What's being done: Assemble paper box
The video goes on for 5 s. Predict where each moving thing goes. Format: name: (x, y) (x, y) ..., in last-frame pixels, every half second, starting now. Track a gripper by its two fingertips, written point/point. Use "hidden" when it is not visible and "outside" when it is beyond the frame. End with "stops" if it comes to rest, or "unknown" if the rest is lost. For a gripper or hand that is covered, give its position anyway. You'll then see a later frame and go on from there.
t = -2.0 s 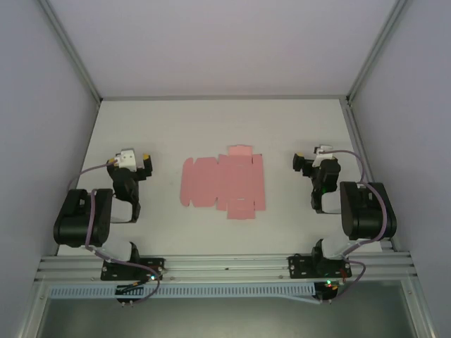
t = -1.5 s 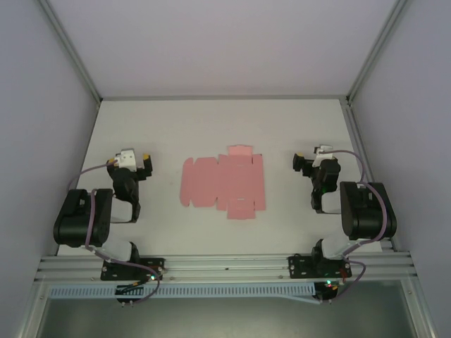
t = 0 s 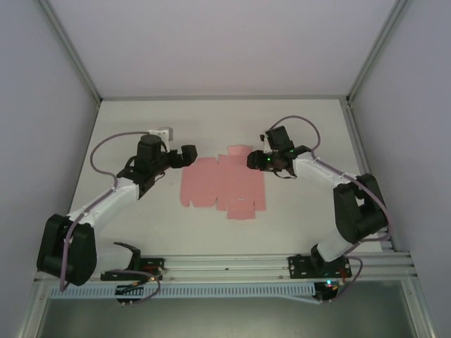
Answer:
pink paper box: (224, 182) (224, 182) (224, 182) (229, 178) (234, 177) (233, 177) (232, 172) (232, 139) (239, 137) (230, 145) (233, 181)
robot's left gripper: (172, 150)/(193, 147) (174, 169)/(194, 164) (180, 185)/(199, 179) (186, 183)/(203, 178) (205, 164)/(216, 162) (205, 157)/(215, 156) (205, 156)/(205, 156) (201, 139)/(201, 139) (200, 140)/(200, 140) (176, 147)/(192, 147) (158, 163)/(182, 158)
robot's right gripper: (249, 160)/(260, 162) (251, 175)/(257, 176) (253, 175)/(259, 176) (253, 175)/(258, 176) (253, 175)/(258, 176) (253, 175)/(258, 176) (257, 170)/(270, 171) (271, 153)/(285, 153) (276, 143)/(277, 143) (270, 151)/(270, 151) (265, 170)/(265, 170)

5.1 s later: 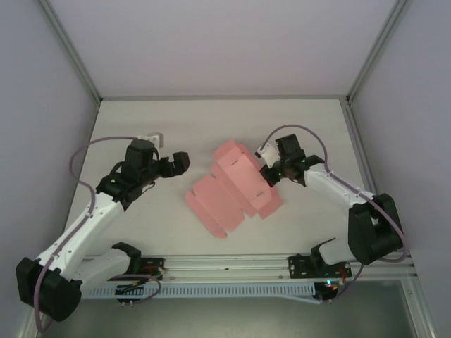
robot's left gripper: (161, 159)/(185, 155) (179, 145)/(202, 144) (201, 148)/(221, 152) (213, 151)/(231, 159) (216, 147)/(238, 152) (203, 145)/(224, 150) (185, 164)/(201, 165) (199, 167)/(206, 168) (206, 169)/(206, 169) (215, 168)/(215, 168) (231, 175)/(231, 175)
robot's right gripper: (262, 169)/(262, 169) (252, 164)/(252, 164) (252, 162)/(252, 162) (252, 159)/(252, 159) (252, 162)/(253, 162) (253, 157)/(253, 157) (253, 157)/(253, 157) (253, 157)/(253, 157) (252, 157)/(253, 157) (257, 157)/(257, 157) (257, 158)/(257, 158)

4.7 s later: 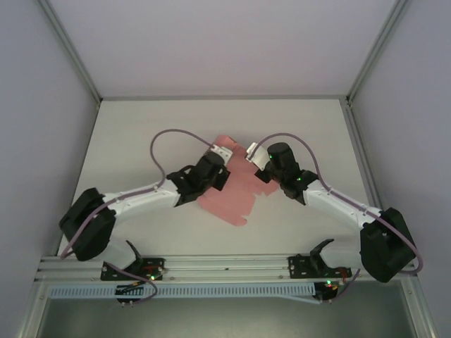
pink paper box: (235, 181) (237, 184) (233, 185) (234, 185) (237, 185) (242, 185) (245, 187) stops
robot's left gripper: (223, 166)/(223, 166) (229, 172)/(229, 172) (227, 169)/(229, 171) (209, 164)/(232, 178) (175, 149)/(203, 151) (160, 162)/(186, 158) (156, 164)/(178, 156) (191, 159)/(209, 159) (213, 165)/(223, 170) (220, 168)/(230, 174) (225, 169)/(233, 173)
robot's right gripper: (257, 157)/(257, 157) (257, 159)/(257, 159) (256, 159)/(256, 159) (248, 159)/(248, 159) (253, 162)/(253, 162) (249, 156)/(249, 156) (248, 161)/(248, 161) stops

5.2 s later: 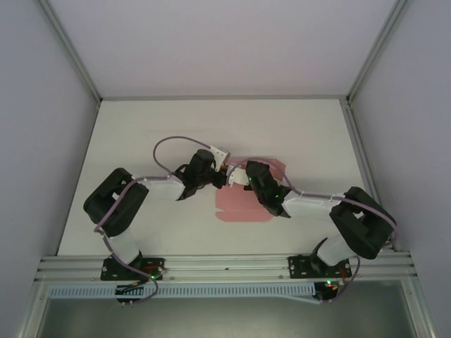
pink paper box: (248, 188) (244, 190) (242, 190) (239, 190) (230, 187) (229, 180) stops
robot's left gripper: (224, 167)/(232, 170) (226, 164)/(227, 164) (222, 163)/(224, 164) (222, 165)/(222, 165) (213, 161)/(214, 161) (207, 154)/(207, 154) (203, 155)/(203, 155) (209, 153)/(209, 153) (204, 156)/(204, 156) stops
robot's right gripper: (248, 162)/(248, 162) (247, 163)/(247, 163) (246, 163)/(246, 163) (245, 163)/(245, 163) (244, 167)/(258, 145) (261, 140)/(287, 125) (244, 153)/(265, 136) (251, 145)/(275, 132) (264, 162)/(289, 152) (267, 167)/(291, 159) (254, 161)/(276, 151)

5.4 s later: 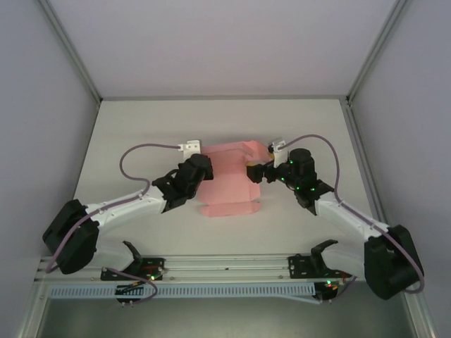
pink paper box: (230, 177) (226, 176) (223, 178) (223, 180) (228, 175) (233, 174) (231, 173) (219, 174) (214, 177) (222, 178) (230, 179)
robot's left gripper: (203, 156)/(203, 156) (199, 153)/(199, 153) (201, 155)/(201, 155) (204, 156)/(204, 156) (204, 155)/(205, 155) (209, 154)/(209, 153) (203, 157)/(204, 156) (204, 149)/(204, 149) (230, 145)/(230, 146) (243, 162)/(243, 165) (248, 144)/(251, 169)
robot's right gripper: (248, 163)/(268, 152) (283, 142)/(306, 138) (253, 160)/(259, 153) (241, 167)/(246, 159) (239, 152)/(246, 148) (253, 142)/(255, 142) (243, 143)/(255, 140) (239, 142)/(261, 133) (284, 149)/(306, 154) (294, 155)/(315, 163) (290, 156)/(311, 163)

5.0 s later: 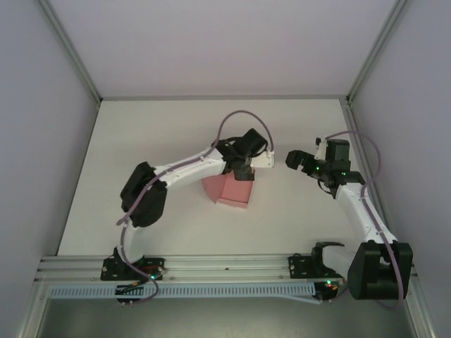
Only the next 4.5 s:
pink paper box: (230, 179) (228, 170) (226, 162) (229, 164) (235, 173) (235, 173) (236, 175) (237, 174) (238, 174) (242, 182)
robot's left gripper: (248, 145)/(250, 170) (182, 137)/(209, 145) (166, 162)/(192, 162) (166, 160)/(192, 159) (183, 153)/(206, 159) (206, 142)/(218, 156) (216, 156)/(216, 156) (219, 144)/(219, 144) (220, 151)/(220, 151) (220, 169)/(227, 170)
robot's right gripper: (291, 156)/(311, 163) (244, 162)/(262, 155) (242, 168)/(243, 168) (252, 185)/(252, 185) (247, 166)/(272, 162) (252, 149)/(263, 140) (257, 153)/(257, 153) (258, 146)/(258, 146) (258, 152)/(258, 152) (262, 166)/(263, 166)

